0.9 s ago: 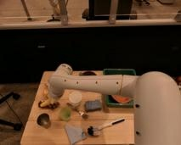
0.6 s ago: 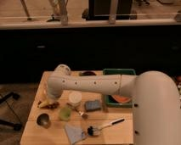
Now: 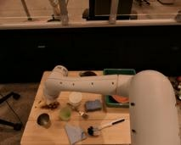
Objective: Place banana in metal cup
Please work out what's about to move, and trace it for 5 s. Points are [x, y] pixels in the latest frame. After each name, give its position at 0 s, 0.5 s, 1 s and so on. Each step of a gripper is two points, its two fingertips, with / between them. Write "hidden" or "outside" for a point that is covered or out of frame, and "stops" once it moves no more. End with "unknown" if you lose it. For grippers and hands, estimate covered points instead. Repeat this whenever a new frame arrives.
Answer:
yellow banana: [42, 104] [41, 104] [38, 109] [33, 113] [28, 117] [28, 119] [27, 121] [26, 122] [28, 122] [29, 122] [31, 121]
robot's right gripper: [46, 102]/[45, 100] [45, 102]/[44, 100] [42, 106]/[42, 105] [37, 109]/[37, 108] [32, 113]/[31, 112] [33, 116]/[32, 114] [32, 118]/[31, 117] [30, 119]/[30, 118] [32, 119]/[32, 118] [33, 119]/[33, 118] [34, 119]/[34, 117]

